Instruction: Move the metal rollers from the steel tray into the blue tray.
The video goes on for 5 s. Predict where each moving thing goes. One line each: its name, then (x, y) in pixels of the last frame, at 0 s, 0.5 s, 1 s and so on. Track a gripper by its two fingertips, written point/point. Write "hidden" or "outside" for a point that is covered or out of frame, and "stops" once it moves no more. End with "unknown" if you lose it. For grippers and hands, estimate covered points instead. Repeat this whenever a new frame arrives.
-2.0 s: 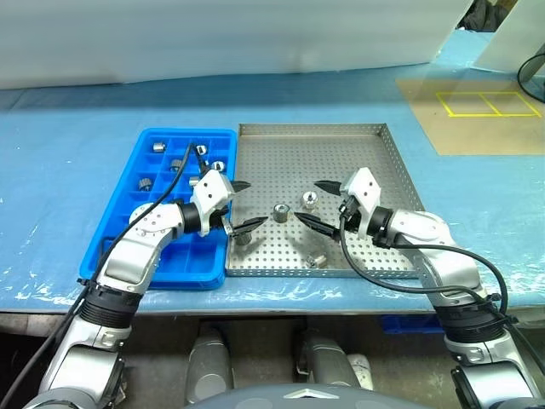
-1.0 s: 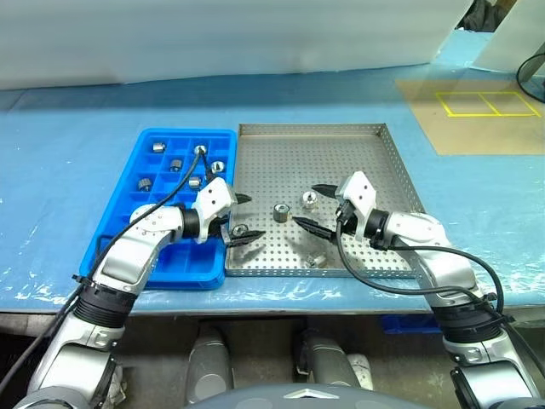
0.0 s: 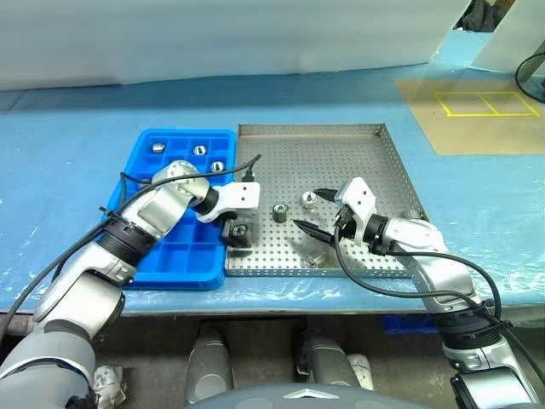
metal roller: (241, 233) (236, 234) (243, 233) (267, 173) (178, 181) (132, 214) hidden (135, 224) (125, 231) stops
metal roller: (279, 213) (275, 213) (281, 213) (283, 211) (289, 210) (295, 211) (294, 211) (284, 210) (273, 210) (272, 210) (239, 182)
metal roller: (316, 260) (312, 258) (317, 260) (315, 260) (322, 262) (331, 266) (330, 265) (321, 261) (313, 258) stops
metal roller: (411, 217) (405, 215) (412, 217) (411, 217) (424, 224) (439, 233) (439, 233) hidden (408, 216) (408, 216) (412, 218)
perforated steel tray: (322, 197) (317, 196) (323, 197) (322, 197) (331, 199) (343, 202) (342, 201) (330, 199) (318, 196) stops
left gripper: (238, 218)/(250, 245) (232, 226)/(239, 256) (239, 227)/(244, 247) (274, 164)/(284, 176) (169, 175)/(188, 175) (123, 205)/(148, 203) (147, 192)/(190, 193) (253, 170)/(278, 186) (272, 188)/(290, 209) (272, 202)/(283, 216) (235, 177)/(251, 185)
right gripper: (313, 191)/(292, 220) (311, 190)/(290, 220) (311, 188)/(290, 217) (305, 189)/(285, 218) (286, 187)/(271, 217) (274, 188)/(261, 221) (279, 186)/(266, 218) (305, 197)/(288, 226) (322, 204)/(301, 231) (330, 206)/(307, 231) (313, 198)/(294, 225)

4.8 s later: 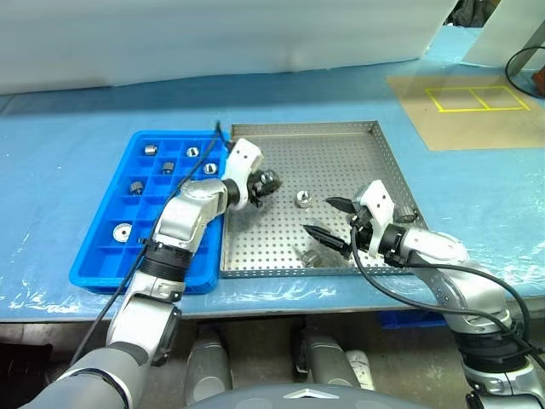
metal roller: (123, 233) (135, 225) hidden (144, 220) (135, 225) (124, 232) (119, 235) (118, 237) (123, 233) (138, 224) (153, 216)
metal roller: (268, 180) (195, 186) (168, 194) hidden hidden (152, 208) (151, 209) (149, 210) (155, 207) (169, 201) (184, 195)
metal roller: (303, 199) (314, 202) hidden (320, 204) (313, 202) (303, 200) (299, 199) (299, 193) (275, 192) (225, 206) (175, 221)
metal roller: (311, 258) (321, 262) (325, 264) (326, 264) (320, 262) (312, 259) (309, 257) (308, 257) (312, 259) (323, 263) (333, 267)
metal roller: (406, 215) (422, 222) (430, 226) (431, 227) (421, 222) (409, 216) hidden hidden (409, 216) (425, 225) (441, 234)
perforated steel tray: (317, 196) (329, 198) (335, 200) (336, 200) (328, 198) (318, 196) (313, 195) (312, 195) (317, 196) (331, 199) (345, 202)
left gripper: (267, 173)/(281, 183) (187, 183)/(207, 187) (158, 191)/(179, 192) (166, 179)/(207, 183) (215, 177)/(252, 188) (274, 179)/(298, 199) (297, 186)/(313, 206) (297, 186)/(311, 201) (270, 185)/(286, 195) (218, 201)/(236, 207) (165, 217)/(186, 218)
right gripper: (325, 200)/(303, 226) (295, 195)/(280, 224) (287, 196)/(274, 226) (292, 197)/(277, 226) (309, 200)/(291, 226) (330, 203)/(306, 227) (342, 206)/(316, 228) (343, 204)/(316, 227) (326, 202)/(302, 226) (299, 201)/(281, 228) (271, 200)/(261, 230)

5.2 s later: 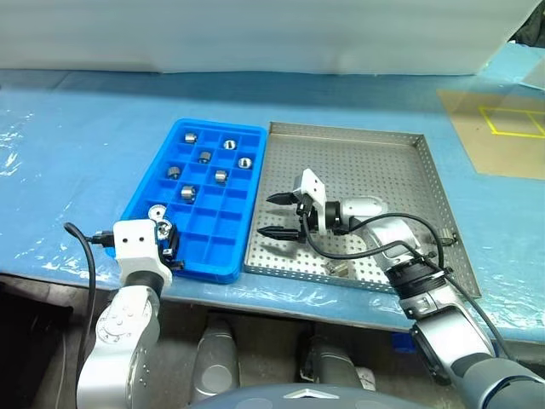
metal roller: (158, 213) hidden (148, 217) (142, 221) (134, 226) (136, 226) (143, 220) (138, 222) stops
metal roller: (188, 193) (190, 192) (184, 194) (176, 197) (168, 200) (170, 200) (175, 198) (171, 199) (170, 199) hidden hidden
metal roller: (337, 268) (339, 269) (335, 267) (328, 264) (321, 261) (321, 262) (285, 247) (249, 232) stops
metal roller: hidden hidden hidden hidden hidden (374, 222) (383, 230) (385, 229) hidden hidden hidden
metal roller: (447, 237) (449, 239) hidden (427, 226) (419, 222) (419, 223) hidden hidden hidden hidden (432, 239)
perforated steel tray: (350, 204) (352, 204) (347, 203) (338, 201) (329, 199) (330, 199) (345, 205) (346, 203) stops
left gripper: (152, 226)/(175, 226) (155, 209)/(199, 210) (208, 187)/(245, 203) (256, 186)/(281, 216) (264, 190)/(286, 222) (262, 194)/(285, 224) (261, 194)/(284, 225) (261, 194)/(284, 225) (244, 181)/(268, 208) (225, 193)/(252, 220) (214, 202)/(241, 229)
right gripper: (266, 199)/(256, 230) (273, 199)/(263, 230) (298, 215)/(288, 242) (330, 244)/(318, 267) (332, 255)/(316, 272) (326, 255)/(309, 273) (311, 260)/(303, 268) (311, 251)/(301, 261) (288, 217)/(272, 229) (265, 221)/(251, 238) (245, 225)/(236, 240)

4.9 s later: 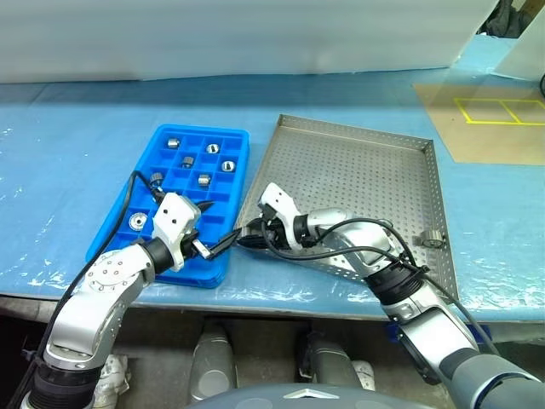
metal roller: (138, 221) (140, 220) (141, 218) (142, 217) (142, 217) (141, 218) hidden (153, 210) (165, 206) (179, 200) (158, 209)
metal roller: hidden (173, 197) (175, 196) (175, 195) (175, 195) hidden (178, 194) (185, 192) (197, 187) (212, 184) hidden
metal roller: hidden hidden hidden hidden hidden hidden hidden hidden (174, 232) (184, 227) hidden
metal roller: (246, 231) (246, 231) (248, 228) hidden (249, 229) (250, 224) (240, 197) (224, 189) (209, 203) (218, 214) hidden
metal roller: hidden hidden hidden hidden hidden hidden hidden (403, 244) (409, 249) (420, 257) (398, 244)
metal roller: (432, 239) (433, 239) (436, 247) (438, 249) (438, 249) (437, 249) (439, 251) (448, 257) (461, 268) (476, 280) hidden
perforated steel tray: (347, 201) (348, 201) (351, 205) (352, 207) (352, 207) (351, 207) (354, 208) (362, 211) (376, 216) (391, 223) (368, 213)
left gripper: (215, 202)/(242, 228) (209, 204)/(238, 229) (214, 202)/(242, 228) (215, 200)/(242, 227) (218, 200)/(245, 228) (212, 197)/(240, 223) (196, 199)/(228, 220) (173, 211)/(211, 226) (162, 223)/(204, 234) (166, 220)/(209, 233) (227, 178)/(257, 200)
right gripper: (246, 225)/(236, 241) (241, 226)/(236, 237) (242, 224)/(236, 235) (238, 230)/(232, 244) (243, 226)/(236, 238) (245, 215)/(240, 223) (236, 186)/(232, 194) (221, 177)/(217, 185) (204, 191)/(201, 201) (213, 197)/(198, 220) (292, 167)/(274, 184)

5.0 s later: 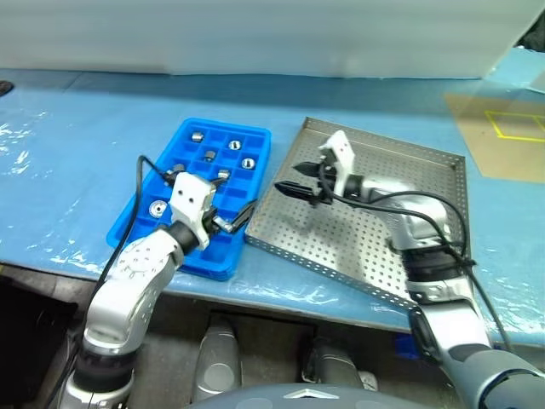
metal roller: (158, 209) (123, 229) (118, 232) (118, 232) (136, 221) (154, 210) hidden (151, 212) (118, 233) stops
metal roller: hidden (156, 204) (152, 205) (152, 205) (169, 198) (188, 191) (193, 189) (183, 193) (152, 206) stops
metal roller: hidden (134, 256) (130, 259) (130, 259) (147, 248) hidden hidden hidden (131, 262) stops
metal roller: hidden hidden hidden hidden hidden (198, 216) (204, 216) hidden hidden (166, 233) (166, 233)
metal roller: (398, 244) (369, 225) (367, 223) (336, 187) (254, 170) (226, 186) (240, 200) (228, 204) hidden hidden (201, 210)
metal roller: hidden hidden hidden hidden (433, 245) (450, 258) (456, 262) hidden hidden (411, 233) (411, 233)
perforated steel tray: (368, 213) (333, 202) (330, 201) (330, 201) (347, 205) (364, 211) (370, 214) (360, 210) (330, 200) stops
left gripper: (227, 178)/(257, 200) (268, 173)/(294, 199) (272, 175)/(295, 201) (254, 179)/(279, 204) (219, 198)/(251, 215) (201, 206)/(237, 222) (199, 201)/(237, 217) (232, 181)/(264, 201) (278, 175)/(301, 201) (284, 177)/(307, 204) (284, 180)/(308, 207)
right gripper: (292, 167)/(274, 184) (359, 203)/(341, 209) (370, 216)/(357, 228) (337, 181)/(324, 191) (252, 164)/(244, 176) (227, 181)/(218, 194) (233, 185)/(219, 210) (307, 161)/(285, 178) (385, 205)/(364, 214) (398, 220)/(379, 232) (406, 224)/(392, 241)

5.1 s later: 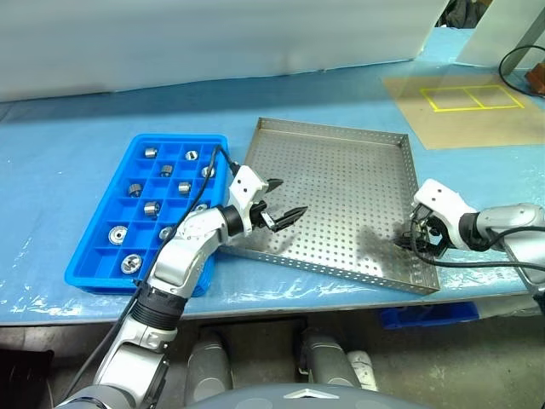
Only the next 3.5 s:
metal roller: (118, 235) (118, 235) (127, 229) (138, 222) (150, 215) hidden hidden (159, 210)
metal roller: (152, 208) (151, 208) (160, 204) (172, 199) (183, 193) (192, 190) stops
metal roller: (166, 233) (165, 233) (173, 230) (184, 225) (194, 221) (202, 217) (206, 215) hidden
metal roller: (201, 210) (200, 210) (209, 208) (219, 206) (230, 203) hidden (243, 199) (238, 200)
metal roller: (411, 233) (411, 233) (364, 219) (305, 200) (246, 181) (232, 221) (226, 245) (220, 256)
perforated steel tray: (330, 201) (329, 200) (338, 203) (349, 206) (360, 209) (369, 213) (374, 215) (370, 213)
left gripper: (284, 181)/(308, 207) (282, 181)/(307, 206) (262, 190)/(290, 215) (237, 203)/(268, 225) (212, 215)/(246, 236) (212, 217)/(246, 239) (216, 206)/(250, 227) (227, 193)/(258, 214)
right gripper: (407, 224)/(394, 242) (409, 222)/(401, 249) (361, 210)/(355, 230) (301, 192)/(297, 209) (242, 175)/(239, 187) (240, 189)/(234, 207) (248, 182)/(239, 205) (266, 176)/(255, 200)

